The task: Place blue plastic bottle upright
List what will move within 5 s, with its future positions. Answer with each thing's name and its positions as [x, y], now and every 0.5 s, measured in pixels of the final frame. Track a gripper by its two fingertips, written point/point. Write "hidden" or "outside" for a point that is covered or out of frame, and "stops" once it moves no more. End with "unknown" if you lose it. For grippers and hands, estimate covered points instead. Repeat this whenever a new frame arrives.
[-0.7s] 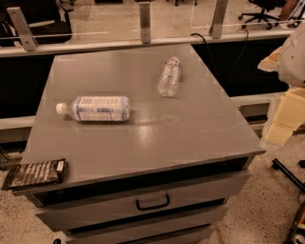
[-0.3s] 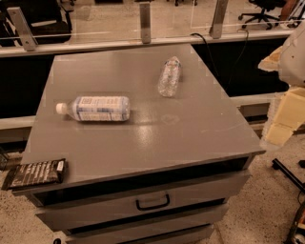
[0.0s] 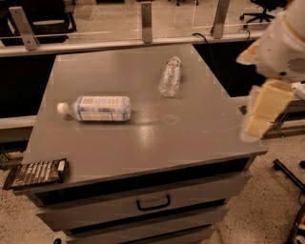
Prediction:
blue-labeled plastic bottle with white cap: [95, 109] [95, 109] [95, 109] [95, 109] [95, 109] [95, 109] [94, 111] [92, 114] [90, 115] [98, 99] [116, 81]
robot gripper: [249, 138]/[238, 60] [194, 116]/[183, 46] [147, 104]/[141, 41] [108, 102]/[109, 41] [91, 111]/[94, 53] [83, 122]/[87, 67] [80, 125]/[84, 85] [77, 125]/[82, 100] [75, 126]/[80, 103] [83, 106]/[88, 86] [101, 81]/[104, 63]

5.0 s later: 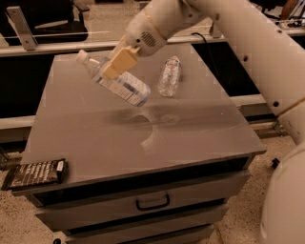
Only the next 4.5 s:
blue-labeled plastic bottle with white cap: [116, 81] [119, 67] [122, 53] [120, 53] [117, 66] [116, 81] [118, 94] [119, 94] stops
robot gripper: [101, 81]/[104, 63] [110, 65]/[114, 49] [119, 50]/[124, 35] [117, 50]/[121, 35] [116, 64]/[120, 48] [115, 80]/[119, 64] [117, 93]/[119, 76] [133, 100]/[135, 73] [149, 106]/[151, 69] [160, 110]/[162, 67]

